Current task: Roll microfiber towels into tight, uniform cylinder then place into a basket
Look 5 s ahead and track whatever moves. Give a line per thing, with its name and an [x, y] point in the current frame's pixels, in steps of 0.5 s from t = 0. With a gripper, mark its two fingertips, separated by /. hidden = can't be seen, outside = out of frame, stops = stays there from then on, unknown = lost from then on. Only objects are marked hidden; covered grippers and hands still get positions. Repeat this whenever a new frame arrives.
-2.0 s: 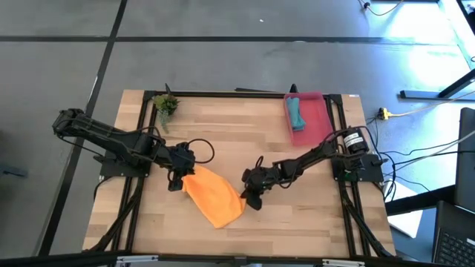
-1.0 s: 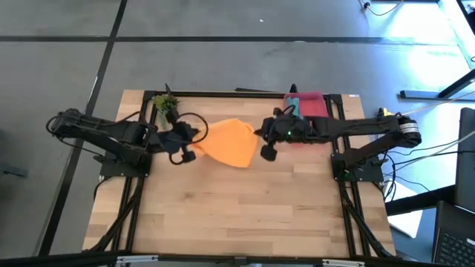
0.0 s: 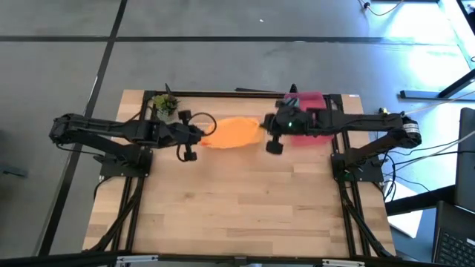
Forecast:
orange microfiber towel: [232, 132] [231, 145] [230, 154] [230, 159] [229, 159] [229, 159] [229, 159] [229, 159] [229, 157] [228, 155] [228, 150]
robot's left gripper: [205, 133]/[205, 133] [204, 157]/[204, 157] [202, 170]/[202, 170] [197, 174]/[197, 174] [196, 172]/[197, 175] [200, 162]/[202, 165] [206, 162]/[207, 163] [208, 161]/[209, 163] [211, 163]/[211, 163] [206, 153]/[206, 153] [198, 143]/[198, 143]
robot's right gripper: [260, 126]/[260, 126] [265, 157]/[265, 157] [265, 177]/[265, 177] [264, 182]/[264, 182] [263, 180]/[263, 180] [263, 180]/[263, 180] [263, 180]/[263, 180] [263, 180]/[263, 180] [258, 172]/[258, 172] [256, 154]/[256, 154] [259, 138]/[259, 138]

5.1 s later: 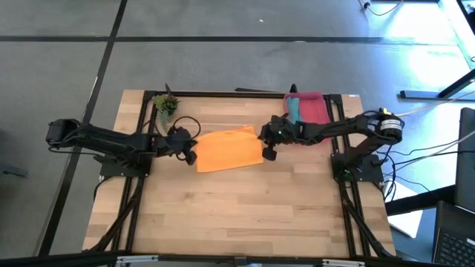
robot's left gripper: [198, 142]/[198, 142] [197, 142]/[197, 142] [194, 136]/[197, 139] [202, 147]/[204, 151] [200, 155]/[202, 159] [200, 164]/[202, 168] [202, 172]/[203, 177] [205, 167]/[206, 172] [197, 152]/[199, 157] stops
robot's right gripper: [258, 138]/[258, 138] [254, 136]/[255, 134] [249, 135]/[251, 127] [251, 166]/[250, 156] [253, 167]/[253, 158] [253, 159]/[254, 150] [254, 151]/[256, 143] [248, 149]/[249, 139] [244, 164]/[244, 154] [243, 168]/[243, 159] [246, 166]/[247, 157]

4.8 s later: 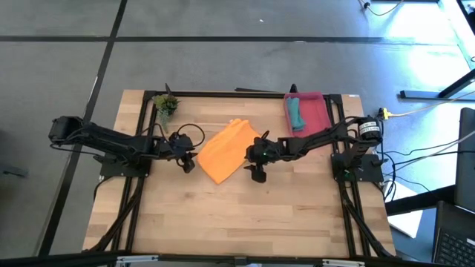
robot's left gripper: [195, 150]/[197, 154] [198, 150]/[200, 154] [199, 157]/[201, 162] [204, 167]/[205, 171] [209, 166]/[210, 172] [208, 155]/[210, 160] [210, 166]/[211, 171] [212, 171]/[212, 176] [213, 173]/[212, 178] [210, 177]/[210, 182] [210, 177]/[210, 183]
robot's right gripper: [244, 168]/[245, 158] [248, 158]/[250, 150] [250, 150]/[253, 142] [251, 145]/[255, 137] [250, 145]/[253, 136] [246, 153]/[249, 144] [248, 147]/[251, 138] [246, 141]/[249, 132] [244, 168]/[243, 157] [254, 195]/[251, 184] [252, 195]/[249, 184]

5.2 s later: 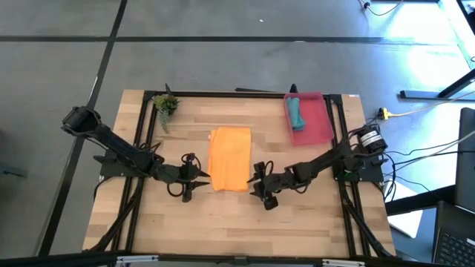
orange microfiber towel: [230, 159] [230, 159] [229, 157] [227, 153] [226, 146] [230, 144] stops
robot's right gripper: [250, 193]/[247, 183] [246, 190]/[244, 180] [243, 183]/[243, 182] [233, 167]/[233, 166] [236, 145]/[236, 145] [243, 144]/[243, 143] [246, 145]/[246, 144] [244, 144]/[248, 139] [237, 158]/[240, 151] [234, 153]/[237, 147] [233, 153]/[235, 148]

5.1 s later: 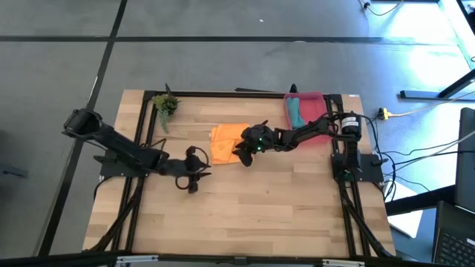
orange microfiber towel: [231, 144] [231, 144] [232, 142] [232, 145] [232, 148] [231, 153] [229, 160] stops
robot's left gripper: [211, 168]/[212, 173] [216, 162]/[217, 168] [219, 154]/[220, 159] [217, 143]/[219, 148] [218, 134]/[221, 139] [221, 148]/[222, 153] [215, 172]/[215, 178] [213, 178]/[212, 184] [219, 179]/[219, 185] [219, 178]/[219, 183] [216, 177]/[216, 182]
robot's right gripper: [233, 153]/[235, 147] [233, 151]/[236, 146] [233, 151]/[236, 146] [236, 153]/[238, 148] [236, 154]/[239, 149] [239, 173]/[239, 166] [240, 173]/[239, 166] [244, 182]/[242, 173] [246, 182]/[244, 173] [246, 181]/[245, 172] [246, 178]/[245, 169]

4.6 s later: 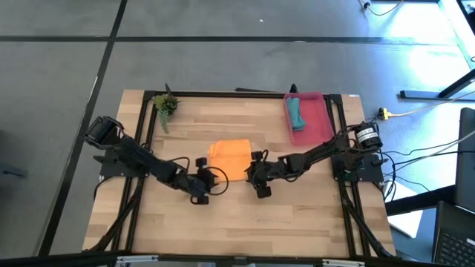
orange microfiber towel: [229, 160] [228, 160] [228, 159] [228, 159] [228, 159] [228, 159] [228, 159] [228, 159] [230, 166] [231, 170] [234, 171]
robot's left gripper: [218, 177]/[219, 183] [215, 176]/[215, 182] [213, 173]/[214, 179] [213, 173]/[213, 179] [212, 174]/[213, 179] [212, 176]/[212, 177] [212, 177]/[212, 177] [212, 177]/[212, 177] [214, 184]/[214, 184] [214, 190]/[214, 191] [217, 189]/[217, 189]
robot's right gripper: [246, 181]/[245, 172] [246, 178]/[245, 169] [245, 178]/[244, 169] [243, 179]/[242, 170] [243, 179]/[242, 170] [243, 179]/[242, 171] [243, 179]/[242, 171] [243, 175]/[243, 175] [244, 184]/[244, 183] [246, 190]/[246, 190] [248, 189]/[248, 189]

